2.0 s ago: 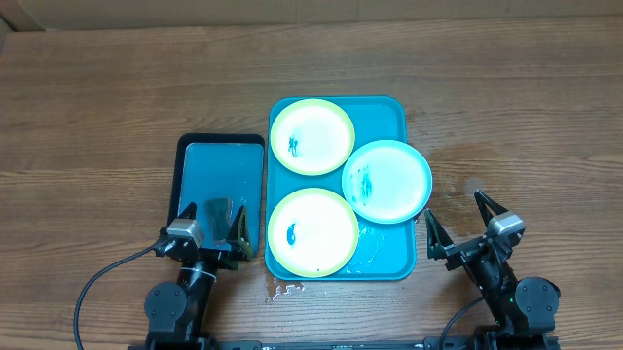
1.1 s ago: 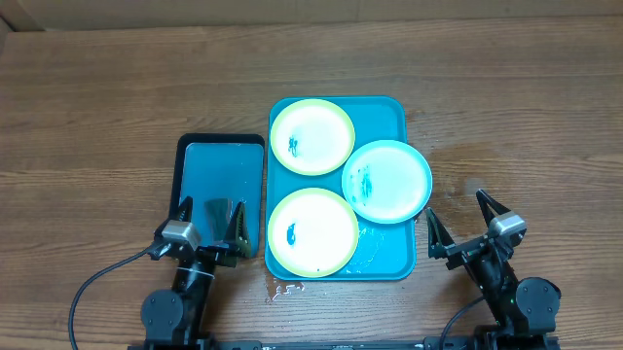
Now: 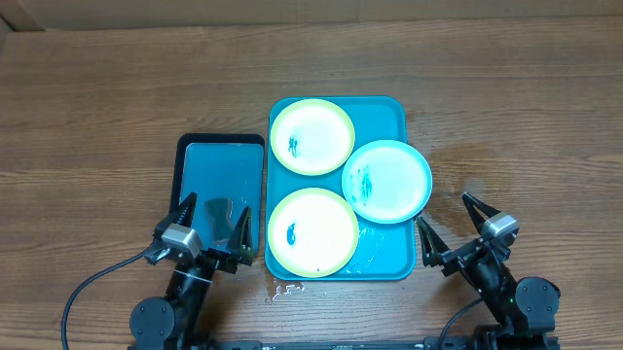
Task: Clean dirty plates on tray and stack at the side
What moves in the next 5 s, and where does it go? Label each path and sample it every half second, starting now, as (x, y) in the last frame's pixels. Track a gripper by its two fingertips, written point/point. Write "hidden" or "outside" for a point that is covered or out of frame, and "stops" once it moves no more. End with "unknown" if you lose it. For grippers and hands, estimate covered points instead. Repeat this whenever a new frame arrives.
yellow plate: (312, 232) (312, 232) (312, 232) (312, 232) (312, 232) (312, 232) (312, 232) (314, 232) (323, 232) stops
dark green sponge: (221, 220) (221, 220) (221, 220) (221, 220) (225, 219) (229, 218) (234, 217) (235, 216) (235, 218) (244, 229) (282, 231)
robot's left gripper: (196, 194)/(246, 207) (195, 179)/(247, 188) (205, 172)/(255, 167) (225, 191)/(260, 188) (199, 209)/(234, 197) (231, 216)/(232, 216) (231, 206)/(231, 206) (226, 207)/(238, 204) (228, 207)/(241, 204) (234, 209)/(235, 209) (303, 212)/(303, 212)
robot's right gripper: (419, 217)/(462, 195) (433, 212)/(479, 195) (430, 181)/(474, 180) (417, 215)/(449, 223) (366, 235)/(398, 236) (369, 234)/(402, 235) (362, 236)/(394, 232) (349, 235)/(368, 233) (366, 229)/(369, 229) stops

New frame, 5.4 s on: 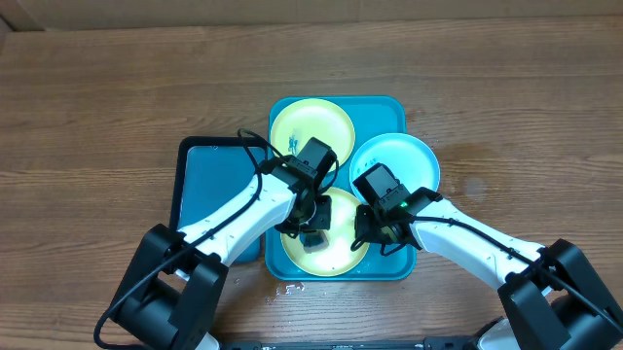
dark green sponge: (312, 232) (314, 234) (313, 237) (287, 232) (319, 229) (318, 241) (316, 223) (325, 224) (322, 239) (274, 217) (236, 208)
robot's left gripper: (312, 226)/(312, 226) (301, 225)/(301, 225) (319, 233)/(320, 233) (279, 236)/(279, 236) (325, 228)/(325, 228) (312, 239)/(312, 239) (284, 219)/(285, 219) (333, 215)/(333, 215) (322, 239)/(322, 239) (272, 214)/(272, 214) (217, 199)/(221, 198)

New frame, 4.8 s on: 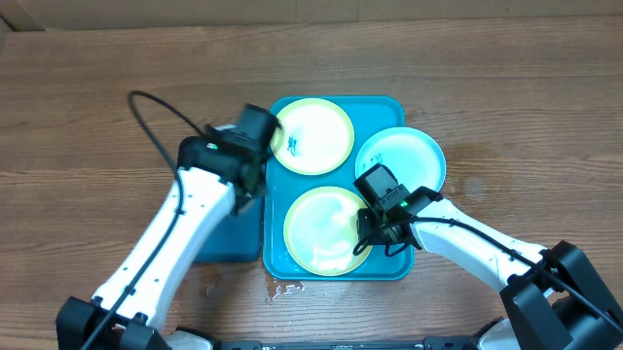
yellow plate: (329, 231) (333, 228) (317, 192) (233, 163) (224, 165) (226, 162) (229, 159) (229, 158) (287, 128) (366, 142) (445, 160)
dark green sponge: (245, 197) (228, 217) (225, 209) (225, 209) hidden hidden hidden hidden (225, 209) stops
robot's left gripper: (230, 189)/(230, 189) (209, 215)/(238, 206) (177, 186)/(230, 167) (146, 202)/(205, 180) (143, 214)/(202, 192) stops
robot's right gripper: (374, 232)/(374, 232) (383, 239)/(383, 239) (376, 182)/(376, 182) (281, 154)/(281, 154) (275, 158)/(275, 158) (280, 155)/(280, 155) (279, 154)/(279, 154) (279, 153)/(280, 153) (337, 127)/(337, 127) (544, 159)/(544, 159) (519, 201)/(531, 214)

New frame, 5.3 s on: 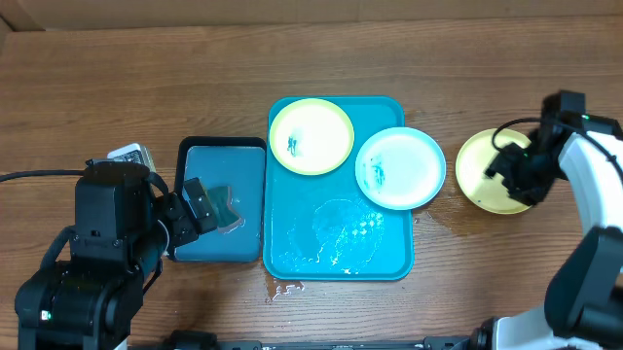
light blue plate: (401, 168) (404, 172) (402, 178) (381, 190) (361, 203) (349, 211) stops
dark green sponge: (225, 209) (225, 209) (225, 209) (225, 209) (225, 209) (226, 210) (228, 210) (230, 197) (254, 182) (311, 191) (335, 211)
robot's left gripper: (144, 212)/(203, 190) (144, 212)/(203, 190) (144, 212)/(203, 190) (144, 212)/(203, 190) (159, 202)/(216, 182) (213, 216)/(231, 211) (221, 209)/(222, 209) (222, 188)/(222, 188) (242, 183)/(242, 183) (323, 185)/(323, 185) (341, 211)/(341, 211)
robot's right gripper: (483, 177)/(506, 194) (437, 168)/(455, 175) (451, 189)/(451, 189) (404, 215)/(404, 215) (390, 212)/(399, 214) (404, 215)/(416, 218) (405, 214)/(418, 216) (407, 215)/(420, 218) (405, 213)/(420, 217) (386, 206)/(395, 208) (389, 211)/(390, 211)

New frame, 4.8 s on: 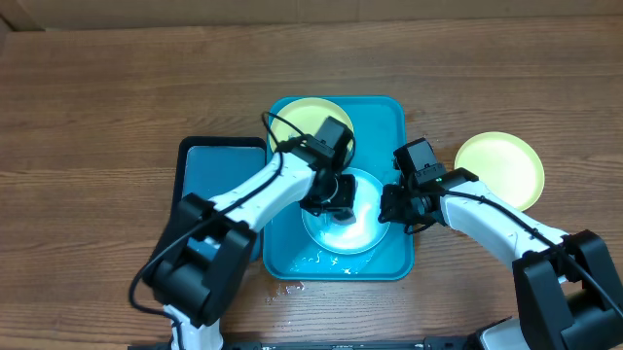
dark green sponge: (342, 209) (324, 214) (331, 213) (338, 211) (314, 203) (330, 184) (352, 187) (317, 210) (310, 214) stops
robot's left gripper: (343, 207)/(343, 207) (318, 213)/(318, 213) (323, 195)/(323, 195) (346, 214)/(346, 214) (301, 206)/(301, 206) (325, 178)/(325, 178) (355, 201)/(355, 201) (304, 218)/(304, 218) (333, 205)/(334, 205) (367, 234)/(367, 234) (315, 227)/(316, 227)

